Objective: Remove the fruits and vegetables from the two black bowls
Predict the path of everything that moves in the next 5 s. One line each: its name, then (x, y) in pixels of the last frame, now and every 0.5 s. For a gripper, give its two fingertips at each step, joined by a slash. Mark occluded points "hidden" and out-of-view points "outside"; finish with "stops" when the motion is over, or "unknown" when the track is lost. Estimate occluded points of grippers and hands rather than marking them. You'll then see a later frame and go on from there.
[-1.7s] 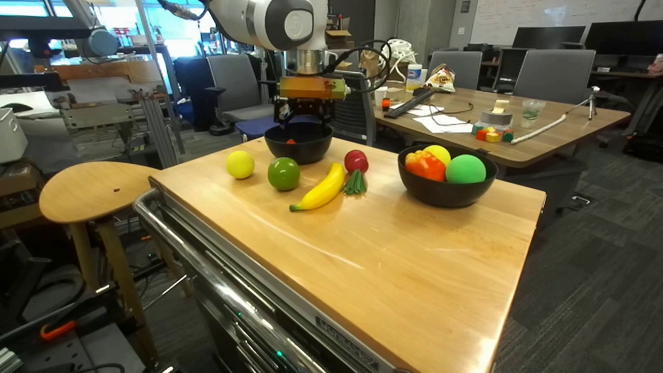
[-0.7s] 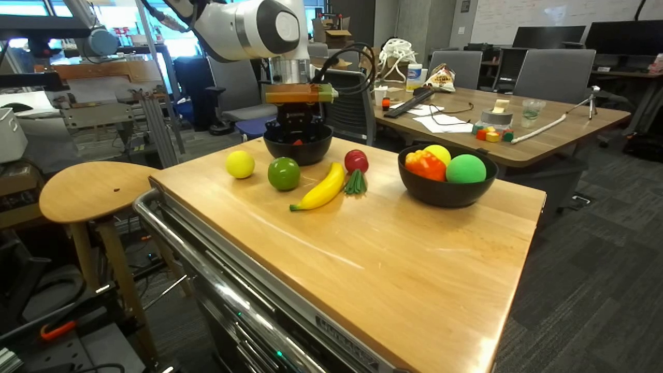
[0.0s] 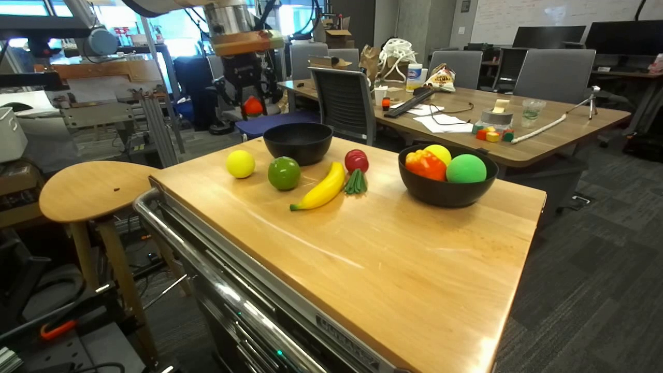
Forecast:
small red strawberry: (253, 108) (229, 129) (223, 158) stops
gripper: (265, 115)/(248, 120) (233, 141)/(216, 147) (236, 154)/(211, 163) (247, 79)/(211, 95) (294, 41)/(255, 59) (311, 24)/(271, 43) (386, 18)/(336, 33) (371, 36)/(323, 46) (386, 95)/(339, 88) (386, 103)/(340, 91) (440, 127)/(393, 109)

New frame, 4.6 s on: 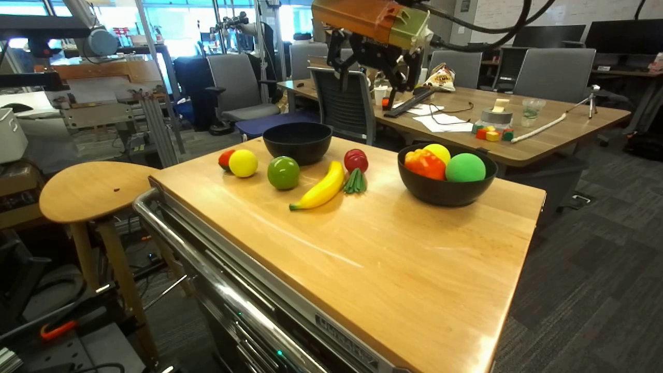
round yellow lemon: (436, 159) (436, 159) (436, 159) (433, 158) (425, 158) (415, 159) (407, 159) (407, 156) (407, 146) stops
gripper: (389, 109)/(344, 95) (457, 130)/(408, 114) (497, 145)/(438, 137) (470, 164)/(421, 149) (474, 167)/(425, 151) (480, 157)/(432, 145) (466, 164)/(446, 159) (470, 172)/(451, 167) (459, 176)/(458, 176) (463, 161)/(453, 160) (437, 123)/(401, 117)

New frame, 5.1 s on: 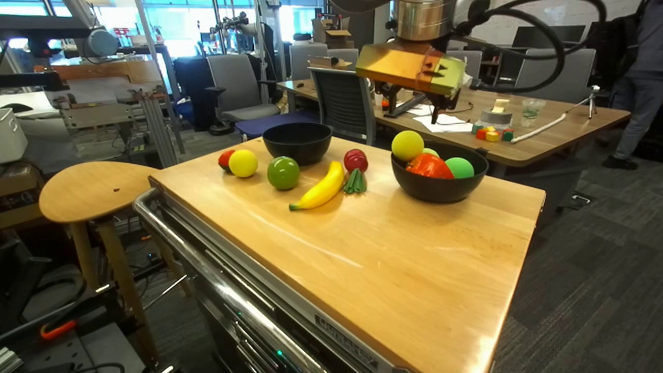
round yellow lemon: (407, 146) (407, 146) (411, 150) (411, 152) (398, 150) (378, 159) (374, 199) (381, 200) (380, 196) stops
red bell pepper: (430, 171) (430, 171) (438, 174) (443, 175) stops
gripper: (433, 122)/(395, 114) (426, 140)/(384, 127) (428, 156)/(398, 147) (422, 155)/(401, 151) (425, 135)/(397, 136) (391, 160)/(363, 159) (386, 201)/(360, 197) (428, 168)/(368, 169) (459, 102)/(395, 106) (458, 114)/(396, 117) (474, 137)/(417, 137)

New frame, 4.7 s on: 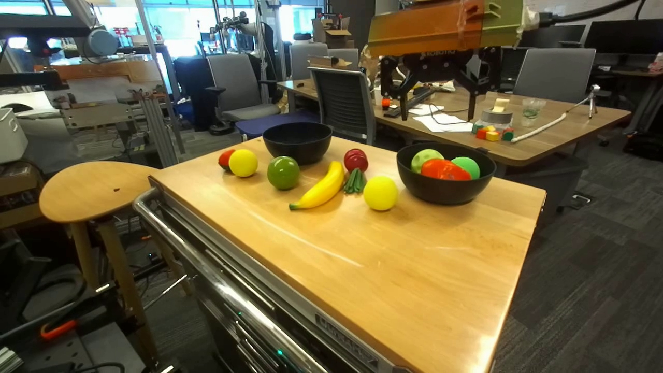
red bell pepper: (444, 175) (447, 175) (450, 175) (444, 158) (433, 128) (414, 146) (399, 177) (385, 211) (383, 222) stops
gripper: (468, 118)/(408, 120) (479, 158)/(424, 156) (476, 188)/(423, 183) (476, 186)/(427, 183) (462, 131)/(411, 139) (446, 141)/(382, 149) (420, 216)/(356, 213) (409, 224)/(346, 222) (431, 107)/(368, 111) (426, 97)/(365, 96) (433, 99)/(381, 95)

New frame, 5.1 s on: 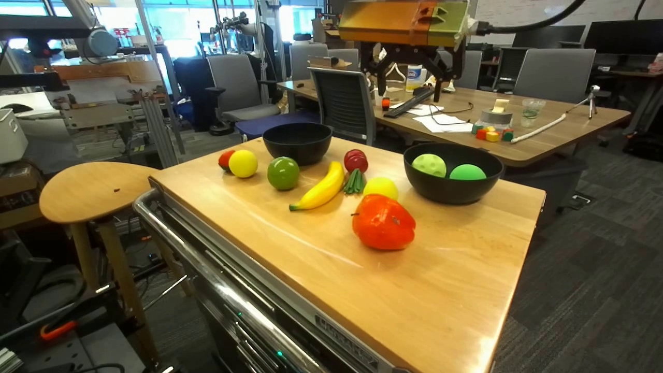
gripper: (436, 100)/(385, 95) (448, 137)/(423, 131) (464, 153)/(432, 144) (461, 165)/(433, 159) (458, 179)/(428, 173) (470, 177)/(426, 171) (474, 145)/(429, 142) (468, 142)/(430, 138) (450, 163)/(423, 157) (446, 168)/(406, 153) (448, 173)/(408, 156)

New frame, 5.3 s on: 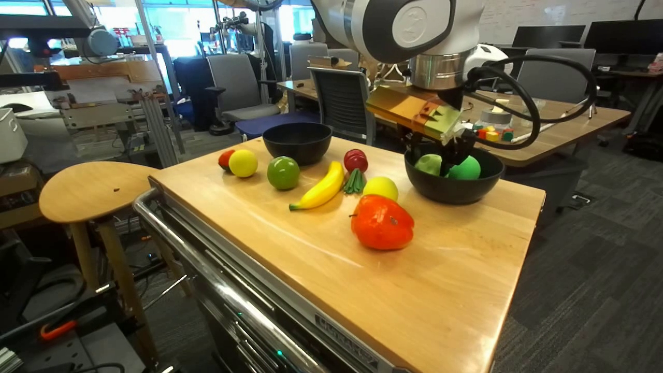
pale green bumpy fruit: (432, 170) (441, 160) (413, 102) (421, 133) (435, 177) (447, 215) stops
gripper: (443, 176)/(416, 164) (444, 166)/(429, 160) (421, 95)/(412, 94) (429, 117)/(419, 115) (450, 174)/(440, 170) (453, 219)/(443, 215) (492, 202)/(443, 193) (477, 117)/(419, 112) (457, 139)/(413, 124) (464, 157)/(421, 139) (472, 182)/(434, 160)

